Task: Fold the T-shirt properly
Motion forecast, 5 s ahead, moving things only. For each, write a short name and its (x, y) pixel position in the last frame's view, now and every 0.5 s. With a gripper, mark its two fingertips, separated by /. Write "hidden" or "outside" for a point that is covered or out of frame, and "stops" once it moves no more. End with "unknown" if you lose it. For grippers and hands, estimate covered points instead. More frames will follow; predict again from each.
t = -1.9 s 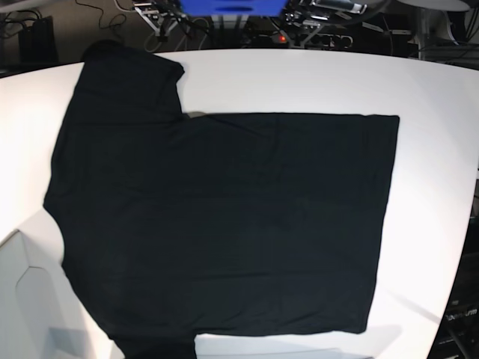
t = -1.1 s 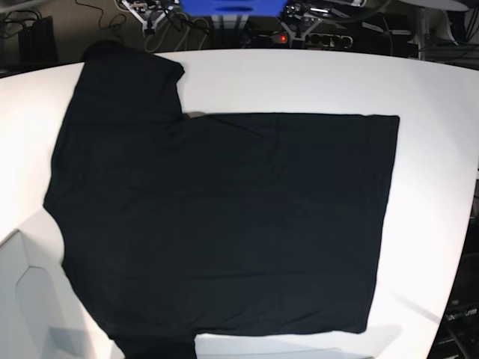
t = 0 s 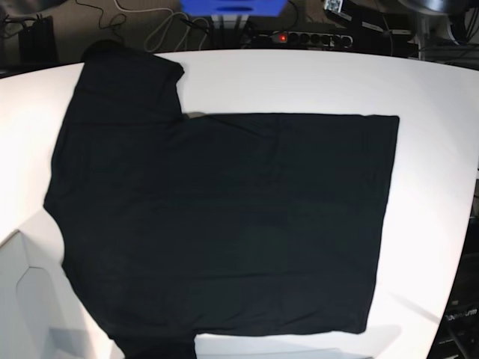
black T-shirt: (207, 212) (207, 212) (207, 212) (207, 212) (207, 212) (208, 212) (208, 211) (208, 210) (209, 210) (210, 206) (217, 208)
robot's left gripper: outside (350, 44)/(349, 44) (425, 95)/(395, 100) (422, 120)/(397, 130) (402, 122)/(382, 129) (393, 123)/(392, 123) (391, 116)/(390, 116) (391, 116)/(390, 116) (391, 115)/(391, 115) (398, 113)/(397, 113) (418, 120)/(417, 120)
robot's right gripper: outside (104, 28)/(103, 28) (109, 60)/(86, 61) (108, 68)/(85, 69) (108, 73)/(85, 74) (107, 76)/(85, 76) (96, 99)/(72, 98) (94, 93)/(71, 91) (105, 91)/(83, 91) (84, 89)/(82, 89) (79, 108)/(77, 108)

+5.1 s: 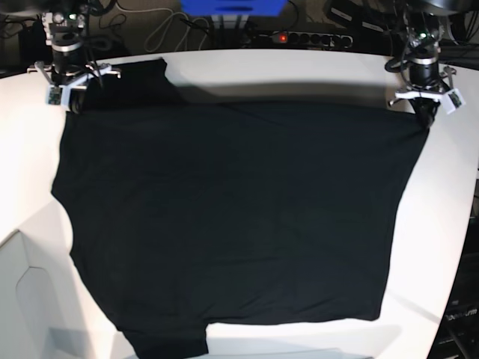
black T-shirt: (219, 209) (219, 229) (223, 237) (227, 245) stops
robot's left gripper: (425, 123)/(424, 123) (421, 152)/(420, 153) (420, 176)/(419, 177) (425, 198)/(425, 199) (418, 219)/(417, 220) (418, 226)/(417, 228) (427, 214)/(407, 228) (417, 182)/(395, 196) (409, 179)/(399, 186) (405, 180)/(400, 184) (402, 178)/(401, 179)
robot's right gripper: (80, 111)/(78, 111) (75, 162)/(72, 161) (87, 220)/(85, 219) (98, 243)/(96, 243) (99, 247)/(97, 247) (102, 245)/(96, 244) (106, 243)/(85, 241) (104, 230)/(82, 229) (90, 217)/(69, 217) (76, 189)/(57, 185) (74, 181)/(70, 180)

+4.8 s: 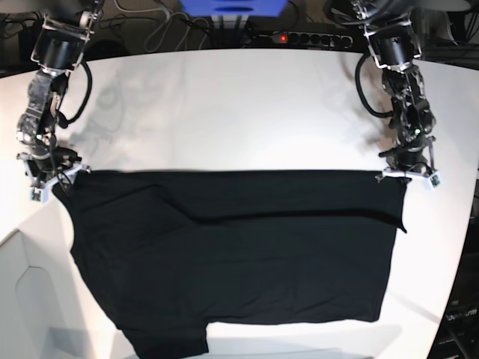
black T-shirt: (226, 248) (225, 241) (224, 246) (221, 249) (215, 219) (211, 181) (211, 169) (211, 163) stops
robot's left gripper: (402, 181)/(401, 182) (403, 171)/(402, 171) (425, 208)/(424, 208) (423, 193)/(422, 194) (410, 157)/(409, 157) (406, 114)/(404, 115) (403, 94)/(402, 95) (402, 87)/(401, 88) (412, 81)/(392, 89) (447, 112)/(429, 125) (447, 172)/(428, 192)
robot's right gripper: (72, 186)/(54, 182) (70, 170)/(66, 170) (47, 227)/(43, 228) (48, 214)/(44, 214) (35, 173)/(32, 173) (43, 112)/(39, 112) (43, 100)/(40, 100) (41, 100)/(37, 101) (45, 94)/(33, 96) (31, 145)/(10, 145) (70, 234)/(50, 233)

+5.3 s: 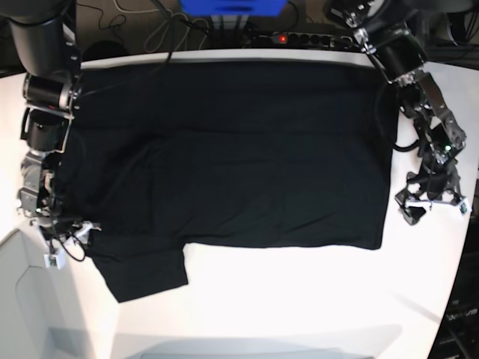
black T-shirt: (211, 160) (211, 160) (211, 160) (211, 159) (211, 158) (211, 155) (213, 142) (214, 130) stops
robot's left gripper: (432, 204)/(412, 221) (403, 233)/(378, 243) (387, 237)/(363, 243) (371, 240)/(363, 241) (365, 236)/(364, 236) (377, 234)/(376, 234) (384, 185)/(383, 185) (392, 174)/(374, 178) (404, 183)/(385, 189) (382, 186)/(378, 187) (382, 191)/(381, 191)
robot's right gripper: (89, 245)/(71, 244) (84, 244)/(66, 240) (88, 240)/(70, 236) (86, 240)/(75, 237) (81, 239)/(79, 238) (63, 233)/(61, 233) (57, 184)/(55, 184) (66, 174)/(63, 174) (74, 179)/(60, 180) (73, 179)/(59, 181) (70, 218)/(51, 219)

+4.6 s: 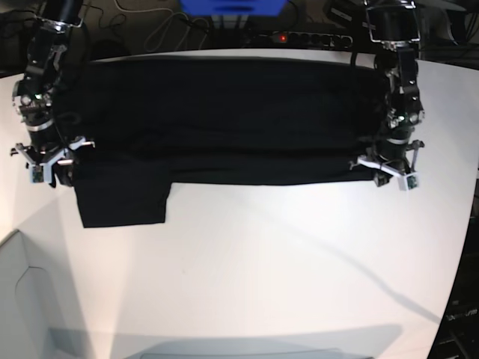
black T-shirt: (214, 127) (214, 127) (215, 128) (215, 129) (215, 127) (216, 123) (217, 120) (216, 116) (219, 113) stops
robot's left gripper: (380, 185)/(379, 185) (383, 193)/(381, 193) (393, 191)/(392, 192) (396, 191)/(395, 192) (396, 192)/(395, 192) (396, 185)/(395, 185) (407, 168)/(406, 168) (410, 155)/(409, 155) (408, 138)/(407, 139) (405, 129)/(404, 129) (410, 117)/(397, 120)
robot's right gripper: (72, 184)/(58, 185) (81, 212)/(60, 214) (86, 204)/(67, 206) (87, 203)/(81, 203) (73, 224)/(72, 224) (71, 172)/(70, 172) (52, 132)/(51, 132) (61, 99)/(60, 99) (54, 94)/(53, 94) (69, 87)/(68, 87) (72, 106)/(51, 107)

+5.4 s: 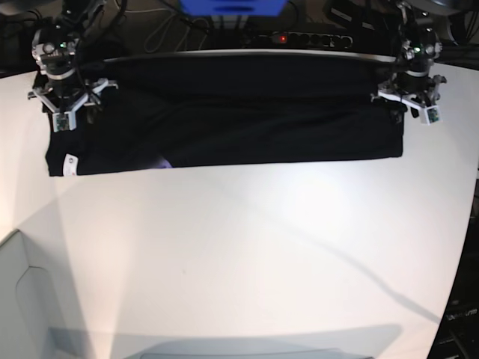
black T-shirt: (219, 111) (219, 111) (218, 111) (216, 108) (216, 108) (217, 110) (219, 113) (219, 118) (193, 121) (181, 122) (176, 122)
robot's left gripper: (412, 118)/(394, 122) (413, 117)/(395, 122) (414, 118)/(396, 123) (413, 118)/(395, 122) (414, 114)/(385, 121) (404, 109)/(381, 115) (392, 118)/(389, 119) (383, 138)/(381, 138) (265, 129)/(262, 129) (205, 123)/(202, 122) (179, 129)/(176, 127)
robot's right gripper: (92, 120)/(71, 123) (83, 122)/(77, 123) (75, 113)/(72, 114) (76, 116)/(58, 120) (82, 115)/(64, 118) (89, 117)/(70, 120) (94, 116)/(76, 118) (98, 126)/(81, 128) (98, 128)/(80, 130) stops

